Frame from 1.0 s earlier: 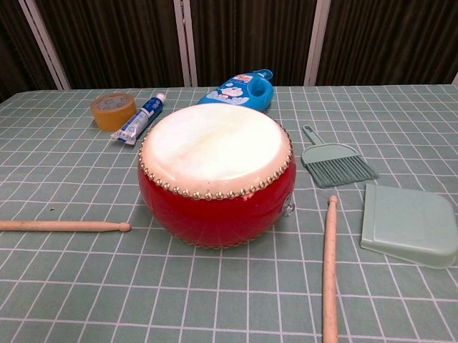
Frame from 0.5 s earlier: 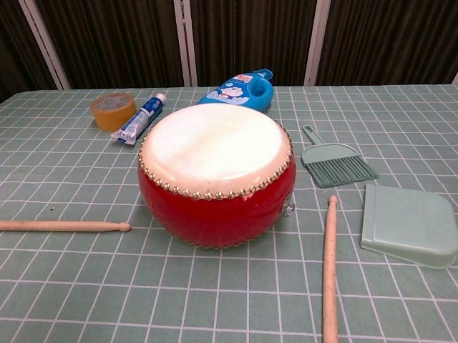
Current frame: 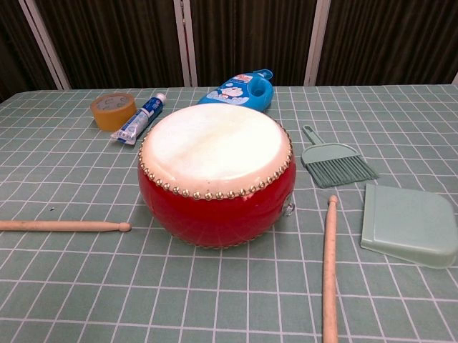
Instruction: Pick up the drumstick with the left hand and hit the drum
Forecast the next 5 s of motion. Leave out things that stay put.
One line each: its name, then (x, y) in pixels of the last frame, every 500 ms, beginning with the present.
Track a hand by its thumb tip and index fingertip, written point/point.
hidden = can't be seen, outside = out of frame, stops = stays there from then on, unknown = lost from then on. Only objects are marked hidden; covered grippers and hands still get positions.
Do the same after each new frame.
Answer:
wooden drumstick: (62, 226) (62, 226) (62, 226) (62, 226) (61, 226) (60, 222) (57, 210) (40, 156) (65, 109) (166, 6) (169, 113)
left robot hand: outside outside (0, 218)/(6, 202) (22, 227)/(29, 215) (31, 231)/(36, 219) (30, 228)/(33, 216) (24, 214)/(27, 203) (5, 163)/(5, 150) (31, 119)/(32, 103) (138, 24)/(132, 7) (136, 112)/(140, 99)

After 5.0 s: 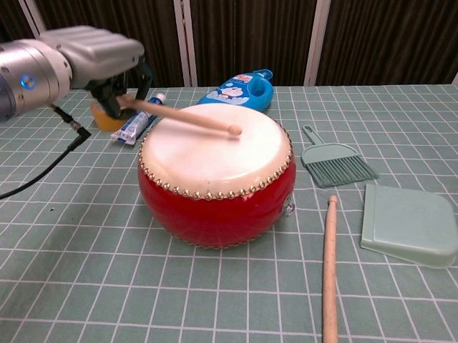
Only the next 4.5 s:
wooden drumstick: (169, 113) (152, 117) hidden (142, 118) (107, 121) (54, 114) (30, 178) (39, 208) (80, 217) (82, 214)
left robot hand: (136, 112)/(140, 99) (127, 119)/(129, 106) outside (114, 120)/(115, 106) (82, 126)/(86, 112) (29, 128)/(30, 112) (13, 193)/(15, 178) (29, 223)/(34, 208) (11, 224)/(45, 170) outside

